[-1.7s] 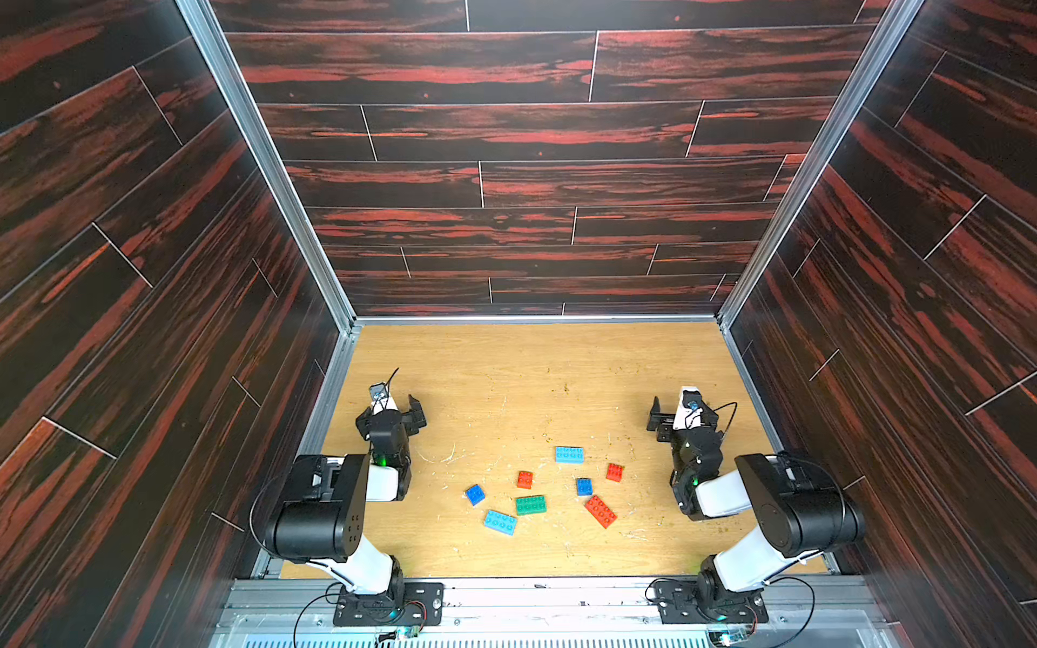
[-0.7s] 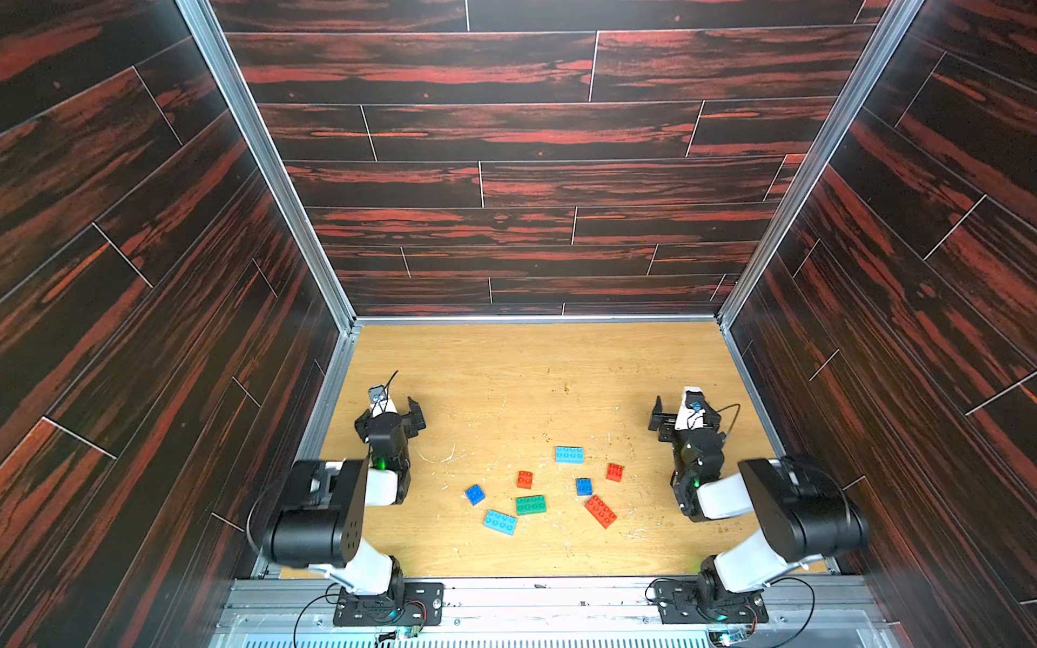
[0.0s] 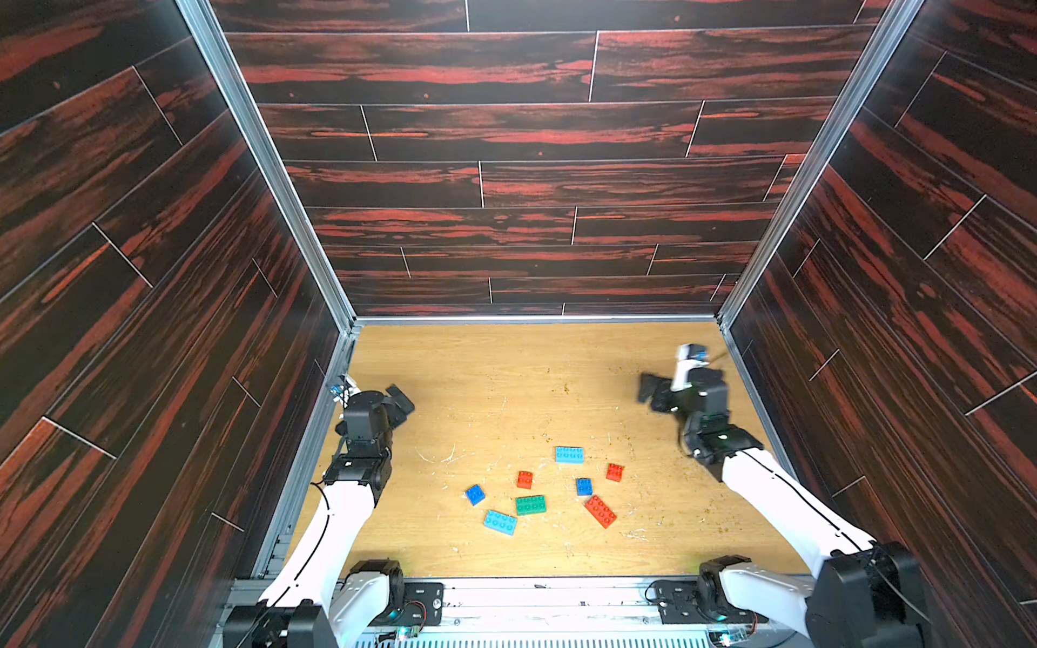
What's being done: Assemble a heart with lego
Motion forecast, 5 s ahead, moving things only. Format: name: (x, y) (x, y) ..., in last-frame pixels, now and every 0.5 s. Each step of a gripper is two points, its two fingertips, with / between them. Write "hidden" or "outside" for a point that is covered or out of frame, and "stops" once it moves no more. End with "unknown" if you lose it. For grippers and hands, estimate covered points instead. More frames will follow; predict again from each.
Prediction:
small red square brick: (523, 480) (523, 480) (523, 480) (523, 480) hidden hidden (535, 424) stops
long light blue brick: (569, 455) (569, 455) (569, 455) (569, 455) hidden (569, 455) (569, 455) hidden hidden (551, 423) (547, 422)
robot's left gripper: (360, 413)/(396, 388) (393, 441)/(429, 419) (399, 445)/(434, 424) (400, 444)/(435, 422) (405, 442)/(440, 421) (417, 436)/(452, 417) (429, 435)/(464, 418) (453, 446)/(487, 433) (454, 447)/(489, 435) (456, 439)/(491, 428) (453, 423)/(489, 413)
robot's right gripper: (639, 375)/(678, 381) (532, 486)/(559, 464) (525, 487)/(545, 469) (523, 481)/(537, 468) (532, 448)/(543, 442) (527, 425)/(548, 425) (557, 425)/(588, 418) (572, 469)/(598, 452) (565, 451)/(582, 441) (560, 441)/(568, 434) (532, 414)/(536, 403)

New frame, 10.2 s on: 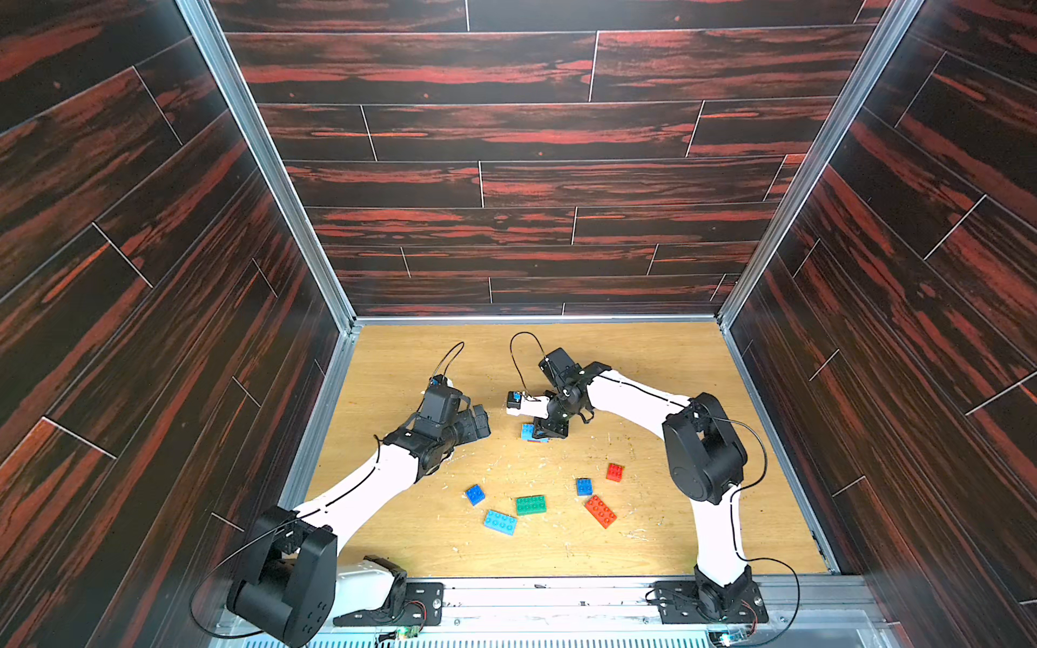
robot's right gripper: (535, 436)/(536, 426) (536, 434)/(537, 424) (533, 436)/(534, 426) (532, 440)/(533, 429) (527, 437)/(530, 425) (521, 423)/(545, 395) (569, 482)/(600, 466) (585, 514)/(609, 504) (592, 517)/(609, 510) (572, 486)/(584, 479) (525, 427)/(530, 416)

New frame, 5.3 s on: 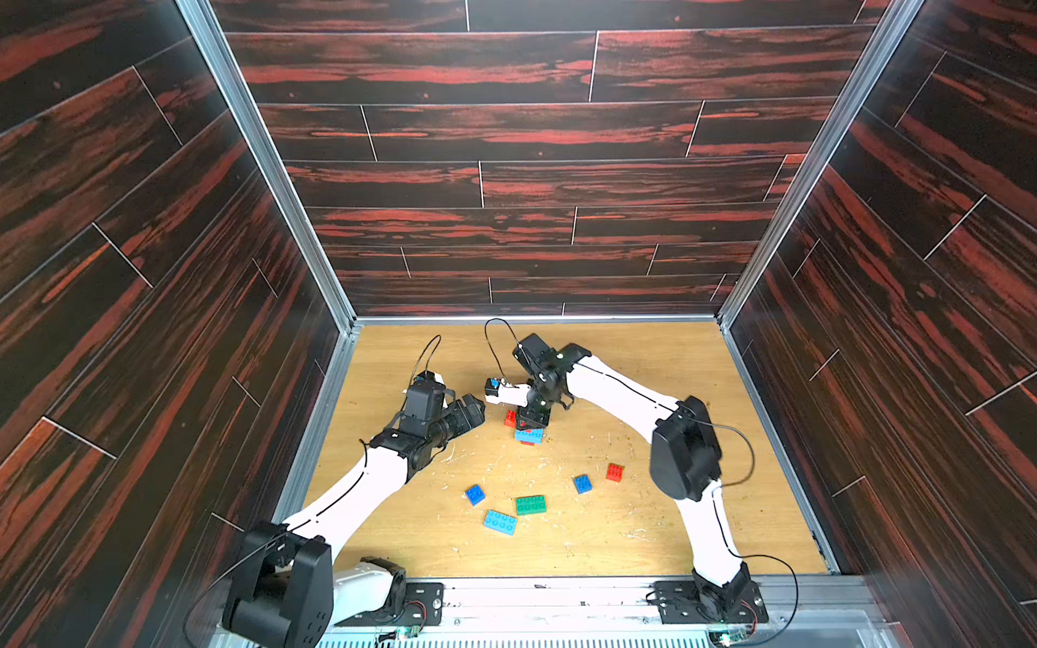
robot's left gripper: (454, 421)/(483, 405) (454, 425)/(483, 410) (453, 428)/(482, 413) (453, 429)/(482, 414) (451, 431)/(481, 417) (450, 432)/(480, 418) (449, 432)/(479, 418) (447, 430)/(478, 416) (445, 434)/(476, 420) (451, 442)/(482, 430) (452, 446)/(483, 435)
robot's right gripper: (519, 427)/(522, 416) (520, 432)/(522, 422) (524, 433)/(527, 422) (523, 433)/(525, 422) (523, 433)/(526, 423) (522, 434)/(525, 423) (522, 437)/(526, 427) (518, 434)/(530, 414) (553, 439)/(583, 423) (567, 479)/(592, 470) (576, 491)/(595, 485)

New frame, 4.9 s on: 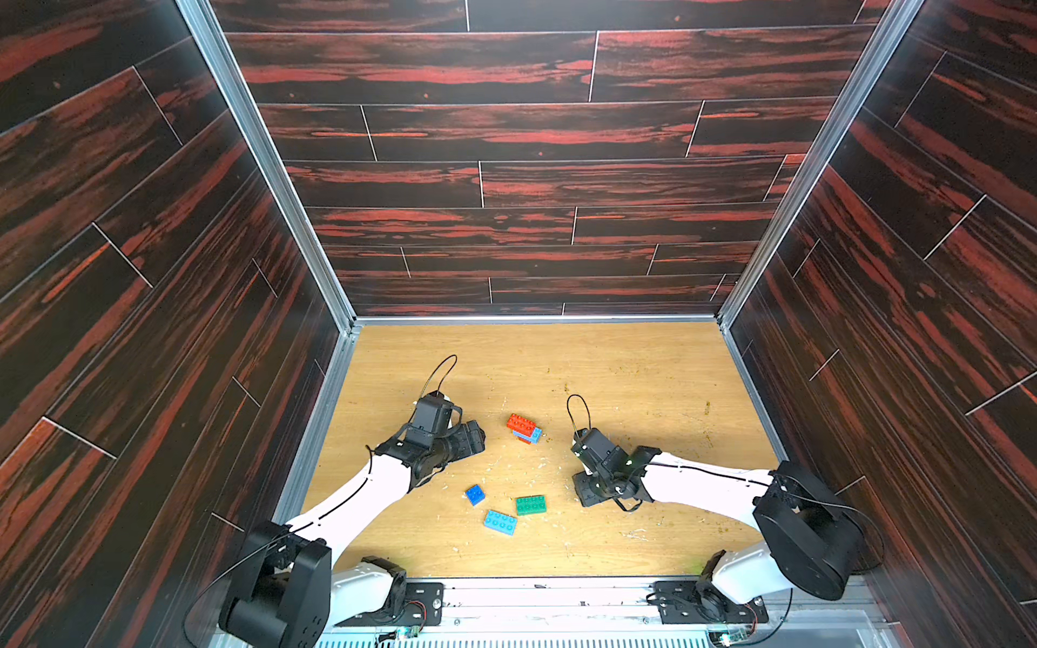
small dark blue square brick: hidden hidden hidden hidden hidden hidden hidden (535, 442) (525, 462) hidden hidden
robot's left gripper: (452, 446)/(483, 435) (452, 446)/(484, 435) (471, 429)/(498, 419) (486, 422)/(506, 414) (498, 418)/(514, 411) (504, 420)/(517, 415) (505, 418)/(517, 413) (505, 418)/(517, 412) (504, 418)/(517, 412) (492, 414)/(510, 406) (467, 417)/(484, 407)
robot's right gripper: (577, 491)/(596, 484) (577, 488)/(588, 484) (550, 441)/(559, 432) (541, 442)/(547, 433) (538, 438)/(545, 428) (536, 439)/(542, 430) (532, 436)/(539, 427) (528, 438)/(537, 426) (529, 439)/(541, 425) (522, 476)/(535, 459) (519, 479)/(532, 459)

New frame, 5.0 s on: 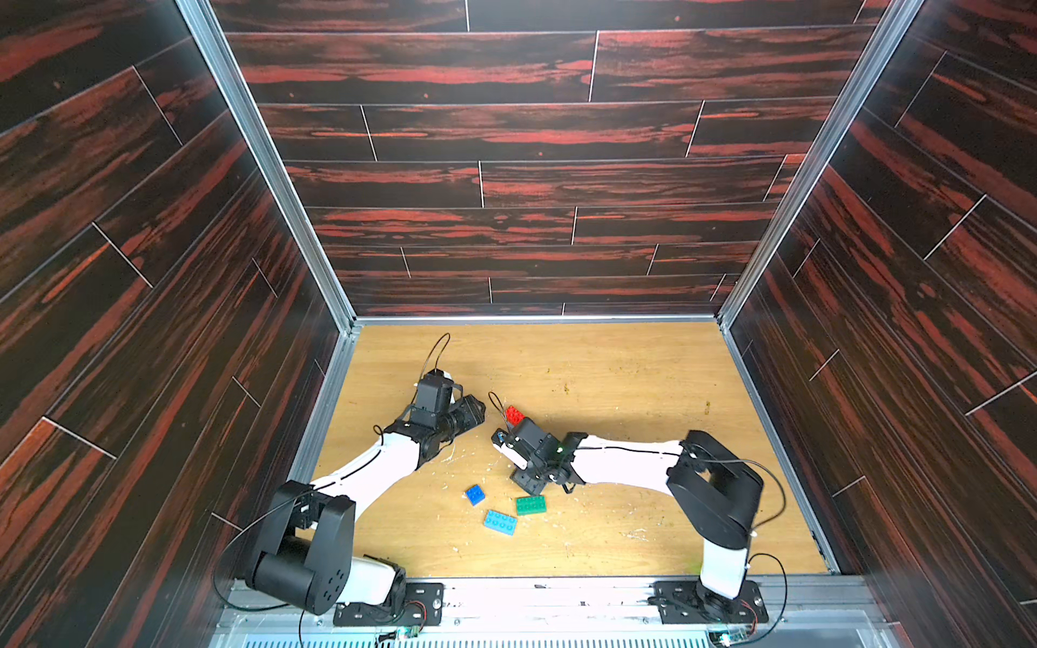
small dark blue square brick: hidden hidden (544, 460) (548, 463) (551, 457) (561, 450) (573, 446) (573, 442) (562, 436) hidden hidden
robot's right gripper: (519, 479)/(532, 459) (524, 466)/(531, 459) (539, 475)/(549, 471) (541, 464)/(555, 459) (549, 453)/(555, 452) (557, 449)/(564, 448) (575, 440)/(582, 439) (590, 454)/(597, 453) (570, 428)/(580, 424) (553, 443)/(570, 433) (550, 441)/(558, 437)

